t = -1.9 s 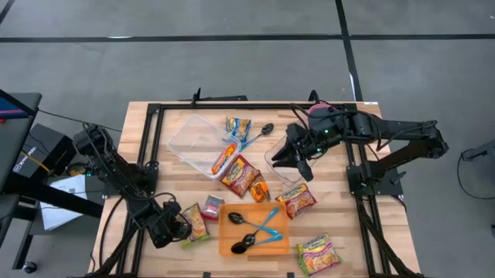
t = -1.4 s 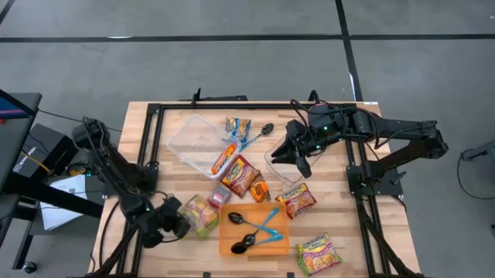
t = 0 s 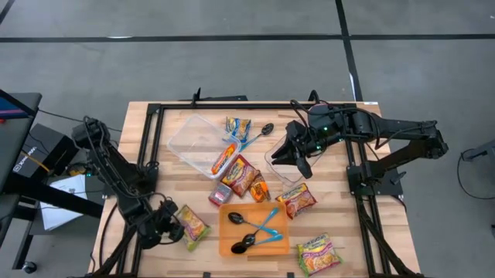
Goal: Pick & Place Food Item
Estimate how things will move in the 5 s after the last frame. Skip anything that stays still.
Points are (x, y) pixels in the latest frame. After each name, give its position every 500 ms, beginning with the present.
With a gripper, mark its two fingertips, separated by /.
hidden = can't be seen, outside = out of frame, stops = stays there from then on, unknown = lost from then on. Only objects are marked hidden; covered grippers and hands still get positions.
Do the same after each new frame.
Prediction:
green noodle packet: (191, 227) (194, 227) (194, 227) (193, 226) (196, 226) (195, 225) (195, 219) (203, 196) (207, 164) (209, 131) (215, 123)
robot's left gripper: (176, 231)/(183, 235) (175, 234)/(178, 243) (179, 227)/(179, 237) (179, 226)/(180, 234) (184, 227)/(184, 230) (183, 230)/(183, 230) (189, 223)/(189, 223) (195, 196)/(195, 196) (203, 168)/(203, 168) (205, 135)/(205, 135) (215, 121)/(215, 121)

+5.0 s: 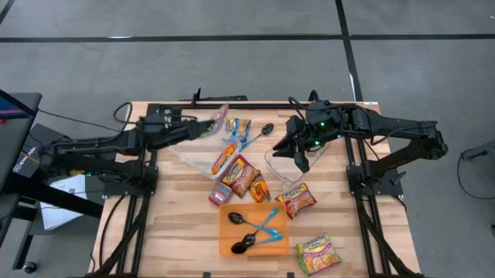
green noodle packet: (215, 123) (212, 137) (208, 143) (208, 144) (212, 147) (208, 151) (210, 151) (208, 152) (209, 152) (216, 153) (221, 154)
robot's left gripper: (215, 121)/(215, 121) (207, 140)/(207, 140) (207, 141)/(207, 141) (208, 146)/(208, 146) (210, 145)/(211, 145) (209, 145)/(212, 145) (218, 148)/(219, 148) (168, 130)/(168, 130) (165, 134)/(165, 134) (184, 122)/(184, 122) (198, 108)/(198, 108)

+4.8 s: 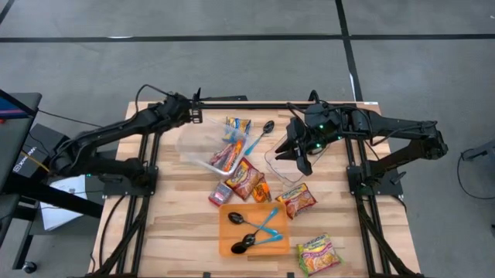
robot's left gripper: (189, 112)/(189, 112) (202, 128)/(202, 128) (203, 121)/(203, 121) (207, 112)/(207, 112) (211, 121)/(211, 121) (213, 121)/(214, 121) (237, 76)/(241, 79) (253, 71)/(260, 76) (253, 99)/(259, 102) (243, 114)/(248, 117) (239, 115)/(248, 120)
robot's right gripper: (276, 157)/(275, 152) (275, 152)/(275, 147) (275, 152)/(275, 147) (275, 152)/(275, 147) (275, 151)/(275, 147) (278, 142)/(279, 138) (280, 142)/(282, 139) (283, 147)/(285, 143) stops

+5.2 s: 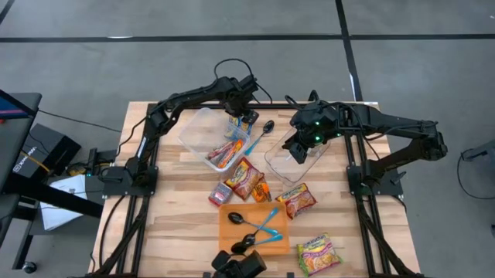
blue snack bag: (239, 128) (239, 128) (240, 128) (246, 122) (253, 114) (257, 117) (260, 124) (262, 131) (263, 133) (264, 137) (269, 142)
robot's left gripper: (239, 118)/(247, 122) (237, 119)/(245, 124) (237, 124)/(245, 129) (245, 122)/(246, 122) (253, 109)/(253, 109) (260, 111)/(260, 111) (263, 116)/(263, 116) (269, 123)/(269, 123) (269, 127)/(269, 127) (269, 130)/(269, 130) (270, 135)/(270, 135)
robot's right gripper: (283, 147)/(285, 143) (283, 147)/(285, 143) (283, 147)/(285, 143) (283, 147)/(285, 143) (279, 144)/(281, 141) (277, 150)/(277, 145) (271, 145)/(271, 136) (264, 150)/(263, 140) (270, 149)/(268, 140) (272, 148)/(270, 138) (287, 145)/(287, 135)

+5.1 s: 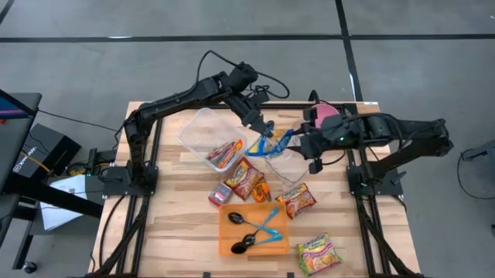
blue snack bag: (271, 144) (268, 149) (268, 150) (268, 148) (272, 151) (276, 153) (272, 153) (238, 144) (212, 138) (205, 138) (207, 142)
robot's left gripper: (271, 137)/(271, 137) (272, 145)/(272, 145) (272, 146)/(272, 146) (275, 144)/(275, 144) (275, 143)/(275, 143) (273, 135)/(271, 136) (246, 126)/(238, 129) (198, 117)/(198, 117) (193, 125)/(193, 125) stops
robot's right gripper: (287, 148)/(286, 137) (284, 150)/(283, 140) (285, 155)/(283, 145) (284, 153)/(282, 144) (283, 149)/(283, 148) (286, 151)/(286, 151) (284, 153)/(284, 153) (244, 140)/(244, 140) (214, 124)/(214, 124) (208, 127)/(208, 127) (211, 127)/(211, 127)

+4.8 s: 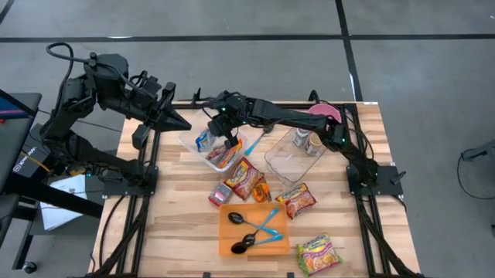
blue snack bag: (206, 140) (208, 144) (209, 146) (212, 148) stops
robot's left gripper: (192, 128)/(192, 128) (191, 130)/(191, 130) (191, 130)/(191, 130) (191, 130)/(191, 130) (191, 131)/(191, 131) (199, 127)/(199, 127) (209, 129)/(209, 129) (190, 160)/(190, 160) (194, 201)/(194, 201) (197, 199)/(197, 199) (216, 188)/(216, 188)
robot's right gripper: (210, 127)/(210, 127) (214, 134)/(214, 134) (216, 140)/(216, 140) (213, 138)/(212, 135) (217, 133)/(216, 126) (255, 146)/(255, 140) (297, 146)/(298, 140) (300, 144)/(301, 137) (311, 136)/(312, 130) stops

